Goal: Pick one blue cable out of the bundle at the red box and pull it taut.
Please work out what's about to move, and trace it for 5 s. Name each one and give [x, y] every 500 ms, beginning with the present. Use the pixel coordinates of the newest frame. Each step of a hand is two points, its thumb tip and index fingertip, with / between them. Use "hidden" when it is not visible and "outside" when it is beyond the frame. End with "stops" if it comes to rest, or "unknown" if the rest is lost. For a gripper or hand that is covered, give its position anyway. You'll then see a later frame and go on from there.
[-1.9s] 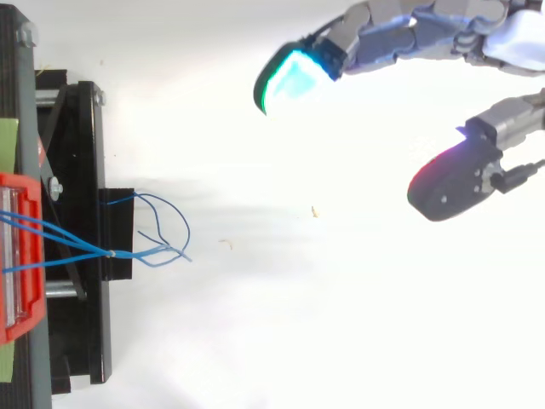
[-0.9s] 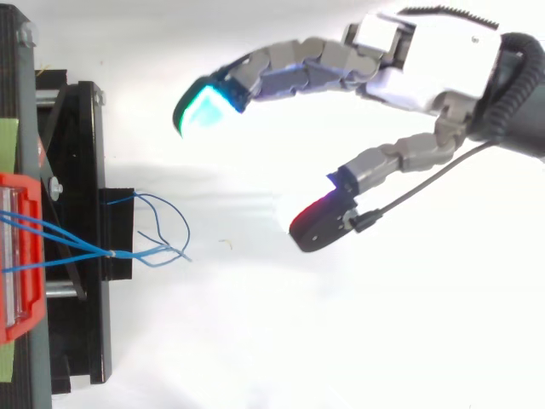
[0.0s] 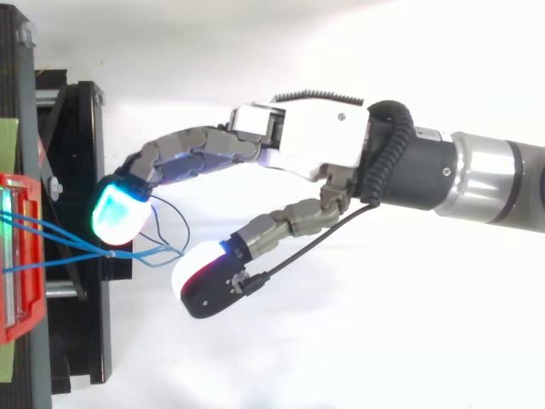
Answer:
blue cable: [106, 252] [105, 254] [104, 256] [109, 276] [115, 297] [120, 313] [122, 312] [125, 310] [126, 306] [132, 302] [136, 296]
blue cable: [119, 255] [118, 257] [118, 259] [121, 280] [125, 302] [128, 318] [129, 316] [129, 314] [131, 313] [134, 313] [136, 308]
blue cable: [141, 257] [139, 259] [138, 262] [137, 282] [137, 303] [137, 319] [139, 317] [141, 314] [142, 312] [145, 312] [147, 307]
robot hand: [181, 299]/[113, 244] [173, 310]/[113, 257] [165, 320]/[113, 271] [158, 338]/[114, 294] [151, 356]/[114, 317] [144, 369]/[116, 336] [141, 362]/[120, 335] [137, 355]/[123, 334] [137, 357]/[128, 332] [142, 359]/[135, 328] [143, 352]/[139, 320]

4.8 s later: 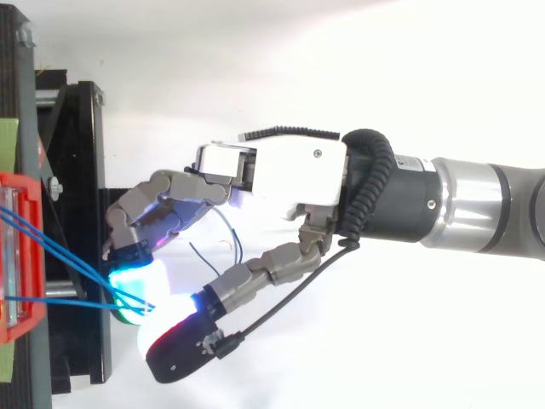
blue cable: [136, 299] [136, 292] [134, 290] stops
blue cable: [136, 311] [135, 304] [133, 302] [131, 302] [131, 301] [130, 301] [132, 303] [128, 296] [129, 295] [132, 299] [133, 301]
blue cable: [147, 311] [146, 300] [144, 297] stops
robot hand: [145, 360]/[141, 325] [139, 347]/[139, 314] [132, 344]/[135, 310] [130, 345]/[131, 311] [130, 344]/[129, 311] [131, 343]/[127, 311] [134, 344]/[127, 311] [126, 337]/[125, 310] [125, 335]/[129, 308] [132, 341]/[128, 309] [135, 344]/[128, 310]

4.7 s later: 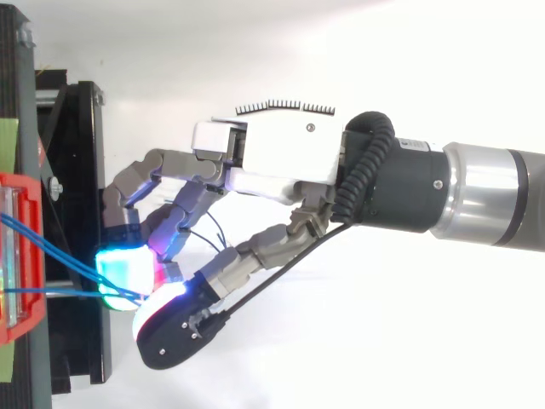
robot hand: [137, 345]/[126, 310] [133, 343]/[129, 309] [127, 336]/[124, 309] [129, 335]/[127, 308] [135, 340]/[132, 308] [135, 340]/[134, 307] [131, 335]/[137, 305] [133, 337]/[135, 307] [137, 341]/[132, 309] [135, 338]/[134, 308] [132, 333]/[137, 306]

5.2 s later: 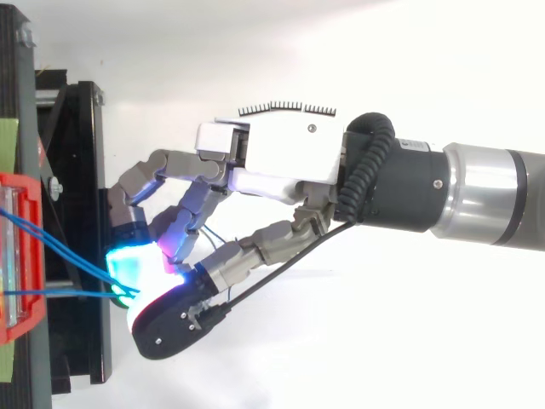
blue cable: [133, 297] [126, 285] [129, 287] [132, 302] [129, 298] [127, 295] [123, 291] [122, 296] [124, 296] [128, 294] [132, 291]
blue cable: [142, 297] [138, 295] [140, 298] [141, 302] [138, 306] [136, 309] [133, 318] stops
robot hand: [132, 333]/[137, 306] [123, 318]/[131, 306] [127, 321]/[130, 307] [141, 343]/[127, 307] [135, 335]/[125, 308] [129, 327]/[123, 310] [122, 317]/[119, 311] [120, 303]/[119, 306] [127, 312]/[120, 305] [131, 317]/[125, 305] [134, 318]/[131, 306]

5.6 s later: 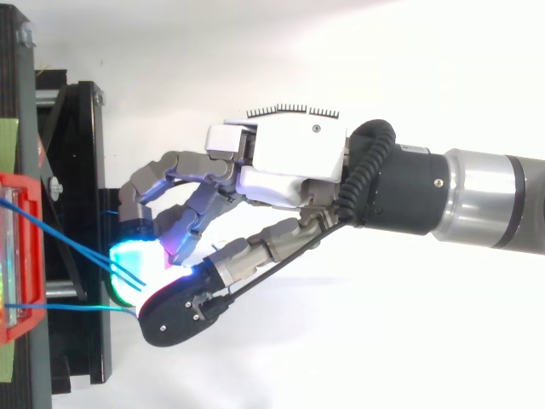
blue cable: [139, 281] [139, 279] [139, 275] [136, 255] [137, 256] [139, 244] [139, 238] [140, 234] [142, 234] [144, 233] [147, 229]
blue cable: [136, 288] [136, 286] [136, 284] [126, 282] [127, 284] [128, 272] [127, 276] [127, 277] [126, 277] [126, 276] [126, 271]
robot hand: [138, 320]/[138, 306] [138, 320]/[137, 305] [135, 314]/[136, 302] [123, 288]/[131, 298] [125, 290]/[132, 298] [129, 280]/[134, 282] [129, 275]/[136, 277] [127, 270]/[137, 274] [124, 265]/[138, 274] [121, 261]/[138, 273] [127, 255]/[147, 268]

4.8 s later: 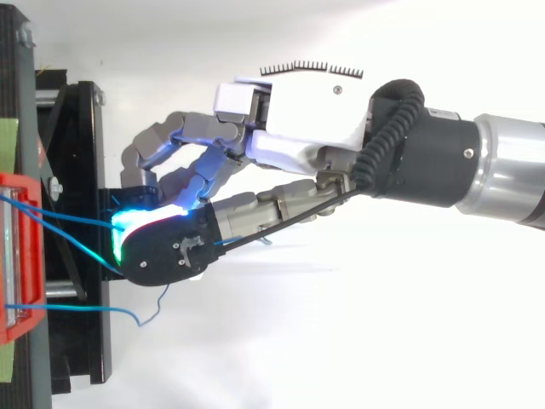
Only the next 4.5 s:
blue cable: [145, 233] [151, 224] [161, 201] [172, 172] stops
blue cable: [125, 275] [127, 266] [119, 271] [101, 295] [97, 300] stops
blue cable: [135, 316] [135, 316] [129, 325] [123, 342] stops
robot hand: [119, 258]/[139, 273] [138, 251]/[158, 261] [193, 230]/[204, 240] [268, 202]/[260, 215] [278, 199]/[268, 211] stops

